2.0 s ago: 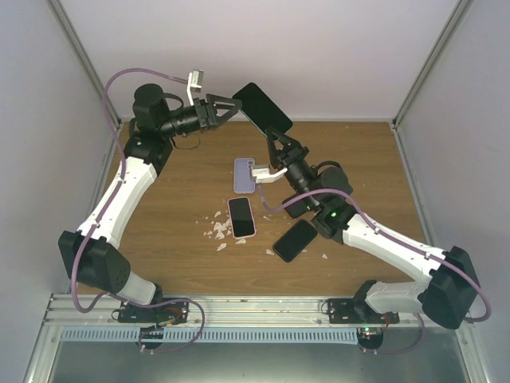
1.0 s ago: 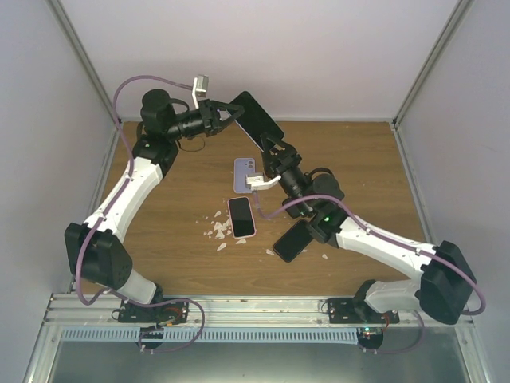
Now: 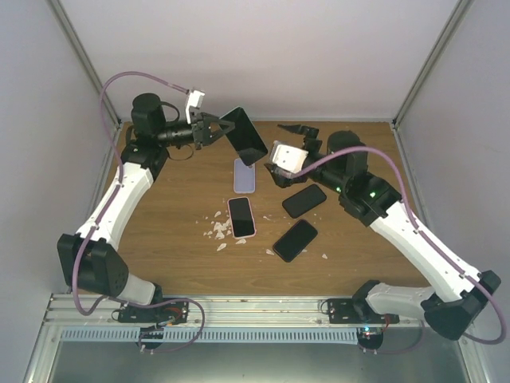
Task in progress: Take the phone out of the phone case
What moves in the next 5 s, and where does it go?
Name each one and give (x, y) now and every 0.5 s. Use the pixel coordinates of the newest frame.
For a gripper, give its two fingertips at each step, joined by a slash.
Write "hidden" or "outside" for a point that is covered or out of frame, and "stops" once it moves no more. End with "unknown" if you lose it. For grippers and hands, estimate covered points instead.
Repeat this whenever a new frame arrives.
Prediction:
black phone: (244, 136) (240, 160) (240, 164) (243, 163) (256, 154) (273, 151) (274, 164) (273, 171) (271, 171) (270, 174) (270, 176)
robot's left gripper: (233, 124)/(234, 125) (231, 149)/(231, 150) (232, 153)/(232, 154) (232, 154)/(232, 157) (224, 137)/(233, 157) (215, 131)/(231, 145) (214, 131)/(230, 142) (214, 132)/(230, 140) (215, 135)/(231, 141) stops
robot's right gripper: (267, 164)/(280, 126) (256, 173)/(261, 148) (252, 173)/(255, 161) (249, 170)/(250, 168) (265, 157)/(265, 156) (280, 156)/(281, 156) (281, 169)/(282, 169) (279, 172)/(280, 173) (276, 174)/(276, 175) (273, 174)/(276, 178) (270, 173)/(277, 181)

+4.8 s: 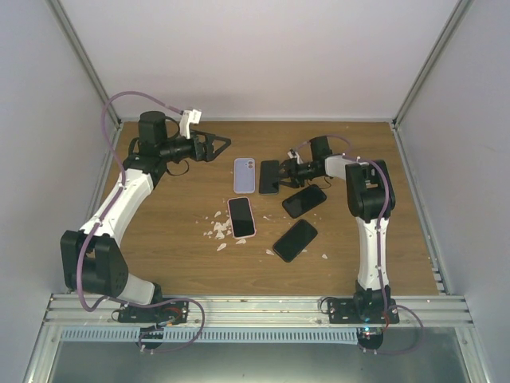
phone in pink case: (241, 217) (241, 217) (241, 217) (241, 217) (241, 217) (241, 217) (239, 217) (231, 214) (228, 213) (228, 212) (232, 227)
robot's left gripper: (214, 137)/(229, 142) (207, 135)/(226, 140) (198, 146)/(221, 157) (230, 177)/(247, 201) (258, 199)/(268, 227) (257, 201)/(266, 228) (237, 208)/(246, 235) (207, 208)/(223, 231) (208, 210)/(225, 229) (216, 209)/(227, 226) (220, 219)/(226, 240)
robot's right gripper: (271, 175)/(276, 182) (270, 166)/(283, 177) (276, 156)/(291, 162) (296, 149)/(313, 150) (301, 149)/(320, 148) (301, 150)/(320, 148) (300, 151)/(319, 149) (300, 151)/(319, 150) (300, 151)/(318, 149) (299, 152)/(317, 150) (297, 158)/(313, 155)

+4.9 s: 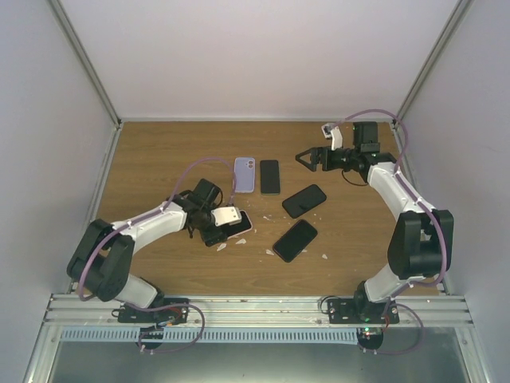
phone in pink case: (231, 227) (237, 231) (236, 232) (236, 234) (240, 225) (243, 236) (247, 238) (245, 238) (244, 236) (251, 216) (262, 166)
robot's left gripper: (218, 219)/(225, 240) (225, 222)/(228, 245) (227, 225)/(230, 249) (232, 225)/(235, 245) (238, 214)/(236, 237) (245, 224)/(236, 246) (248, 226)/(237, 245) (248, 228)/(235, 245) (247, 226)/(234, 244) (250, 204)/(238, 231) (245, 153)/(250, 189)
robot's right gripper: (297, 158)/(313, 155) (294, 160)/(309, 157) (294, 162)/(309, 159) (294, 163)/(309, 160) (276, 187)/(289, 182) (260, 212)/(268, 204) (253, 235)/(257, 229) (251, 235)/(252, 234) (250, 235)/(251, 234) (257, 217)/(258, 216) (271, 172)/(272, 171)

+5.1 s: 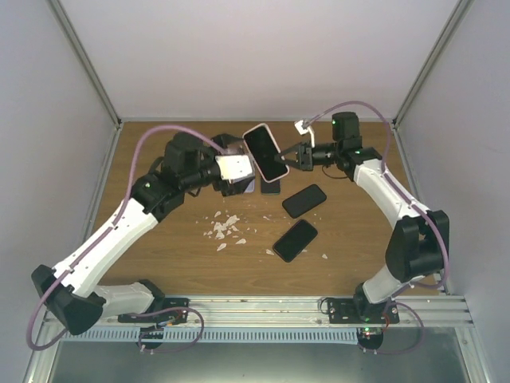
phone in pink case: (265, 152) (271, 122) (274, 121) (276, 124) (277, 125) (273, 136) (264, 174) (258, 192) stops
robot's left gripper: (243, 140)/(254, 177) (251, 128)/(264, 159) (260, 141)/(268, 159) (270, 138)/(274, 148) (280, 143)/(281, 146) (274, 154)/(274, 155) (260, 188)/(260, 190) (253, 208)/(253, 209) stops
robot's right gripper: (276, 158)/(276, 157) (283, 130)/(283, 128) (286, 130)/(286, 128) (287, 133)/(286, 132) (287, 134)/(287, 133) (288, 138)/(287, 134) (287, 153)/(286, 144) (288, 177)/(287, 165) (279, 189)/(277, 179) (276, 183)/(275, 179) (276, 183)/(275, 181)

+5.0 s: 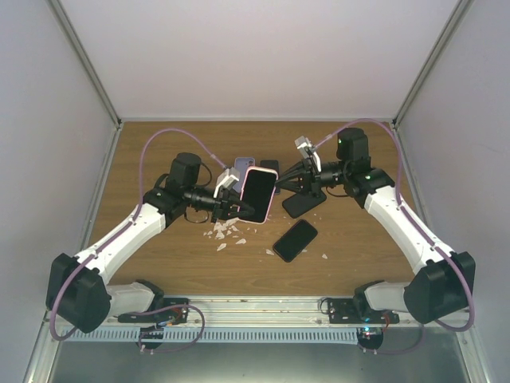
robot's left gripper: (254, 209)/(254, 211) (254, 211)/(253, 213) (254, 212)/(253, 214) (255, 212)/(254, 213) (255, 213)/(255, 214) (256, 213)/(256, 215) (257, 212)/(257, 214) (259, 215)/(259, 217) (264, 208)/(264, 210) (263, 201)/(263, 204) (260, 186)/(266, 193)
robot's right gripper: (276, 183)/(276, 181) (276, 184)/(276, 182) (277, 185)/(276, 183) (277, 183)/(276, 181) (277, 183)/(276, 182) (278, 183)/(277, 182) (274, 181)/(272, 176) (275, 185)/(272, 178) (268, 182)/(268, 179) stops

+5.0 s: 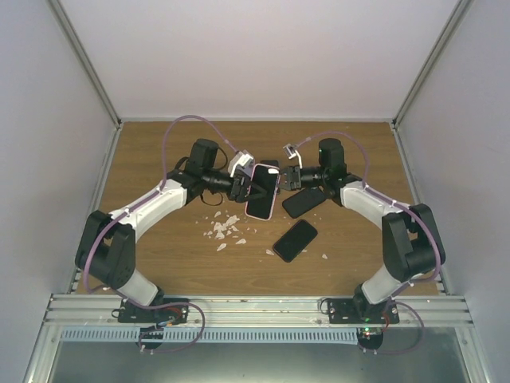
phone in pink case: (262, 191) (263, 186) (264, 183) (265, 182) (267, 181) (266, 181) (266, 181) (266, 181) (267, 181) (273, 182) (280, 183)
robot's left gripper: (260, 187)/(265, 193) (247, 166)/(263, 179) (260, 160)/(281, 179) (262, 165)/(280, 182) (267, 169)/(279, 181) (265, 168)/(280, 181) (265, 167)/(277, 178) (269, 170)/(276, 177) (269, 170)/(276, 177) (270, 172)/(277, 178) (273, 173)/(278, 178)
robot's right gripper: (265, 181)/(265, 181) (267, 177)/(267, 178) (268, 172)/(269, 173) (270, 171)/(271, 172) (271, 169)/(272, 170) (271, 170)/(271, 170) (271, 169)/(272, 170) (271, 169)/(272, 170) (272, 169)/(272, 170) (274, 171)/(275, 172) (276, 172)/(277, 173)

